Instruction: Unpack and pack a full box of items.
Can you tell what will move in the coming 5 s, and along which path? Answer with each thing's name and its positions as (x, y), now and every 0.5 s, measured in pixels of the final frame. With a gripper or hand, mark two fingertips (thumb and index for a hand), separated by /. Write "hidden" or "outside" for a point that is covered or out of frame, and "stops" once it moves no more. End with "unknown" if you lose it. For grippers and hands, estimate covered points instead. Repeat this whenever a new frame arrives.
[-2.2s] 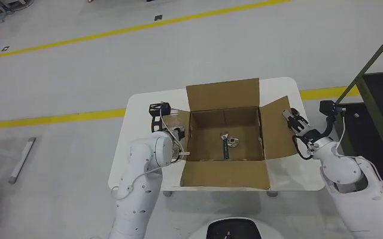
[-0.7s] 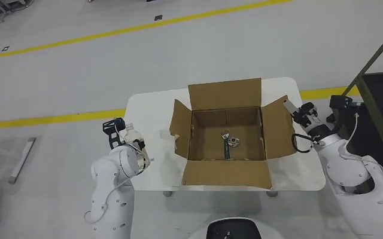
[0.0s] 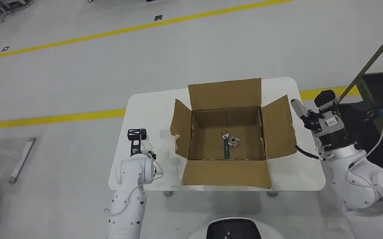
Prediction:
robot's left gripper: (137, 154)/(153, 153) (141, 157)/(156, 157) (141, 157)/(156, 157) (144, 158)/(162, 160) (137, 154)/(166, 155) (133, 154)/(164, 153) stops
robot's right gripper: (291, 102)/(326, 93) (285, 105)/(318, 95) (282, 107)/(313, 99) (284, 107)/(315, 99) (283, 106)/(312, 98) (237, 113)/(270, 99) (235, 112)/(269, 99) (218, 113)/(251, 109) (216, 117)/(248, 114) (207, 126)/(239, 123) (207, 135)/(238, 134)

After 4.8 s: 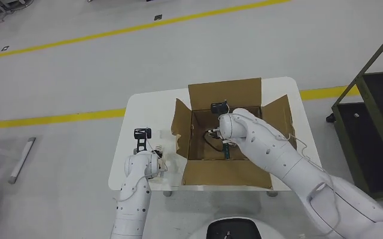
robot's right gripper: (207, 135)/(237, 134) (207, 135)/(238, 134) (210, 144)/(238, 143) (216, 147)/(233, 146) (217, 148)/(232, 147) (212, 142)/(224, 141) (217, 137)/(217, 137) (220, 132)/(220, 132) stops

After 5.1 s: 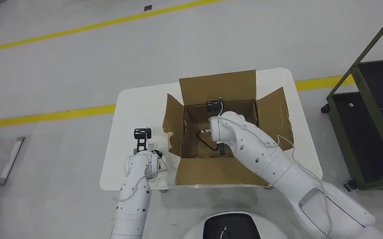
green-handled adjustable wrench: (221, 143) (221, 143) (221, 143) (221, 143) (221, 143) (221, 143) hidden hidden (209, 124) (216, 117) (222, 111)
robot's right gripper: (220, 132)/(220, 132) (219, 136)/(224, 136) (216, 140)/(230, 138) (216, 143)/(229, 142) (216, 144)/(228, 142) (220, 144)/(225, 144) (215, 140)/(216, 139) (207, 131)/(208, 131) (210, 129)/(210, 129) (210, 121)/(211, 121) (226, 115)/(227, 115)

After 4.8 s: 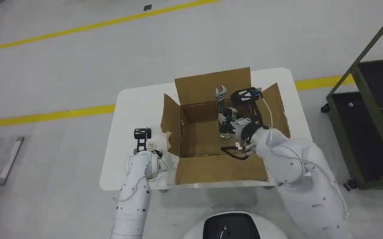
green-handled adjustable wrench: (221, 110) (224, 112) (223, 112) (269, 117) (316, 122) (319, 134) (302, 144) (291, 149) (283, 155) (278, 158) (278, 158)
robot's right gripper: (221, 116)/(222, 115) (222, 117)/(223, 117) (221, 117)/(222, 117) (265, 107)/(265, 107) (314, 123)/(314, 124) (316, 139)/(317, 140) (300, 148)/(301, 148) (286, 157)/(287, 157) (279, 159)/(279, 159) (303, 125)/(303, 125) (270, 118)/(270, 118)

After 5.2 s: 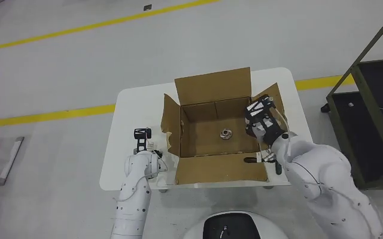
robot's right gripper: (247, 114)/(247, 114) (233, 117)/(234, 116) (230, 118)/(231, 118) (221, 112)/(221, 112) (226, 122)/(226, 122) (213, 126)/(239, 118) (213, 135)/(240, 124) (219, 133)/(233, 128) (220, 134)/(232, 130) (221, 136)/(230, 132) (221, 134)/(226, 132)

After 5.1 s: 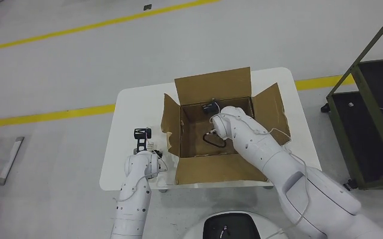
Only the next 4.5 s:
round metal flange: hidden (213, 112) (213, 111) (222, 102) (241, 90) (266, 88) (302, 94) (305, 132) (299, 143) (293, 154)
robot's right gripper: (218, 131)/(223, 129) (211, 113)/(216, 111) (212, 112)/(217, 110) (212, 102)/(217, 100) (245, 91)/(252, 89) (251, 86)/(258, 85) (308, 93)/(315, 94) (304, 135)/(311, 135) (295, 150)/(302, 150) (293, 154)/(301, 154)

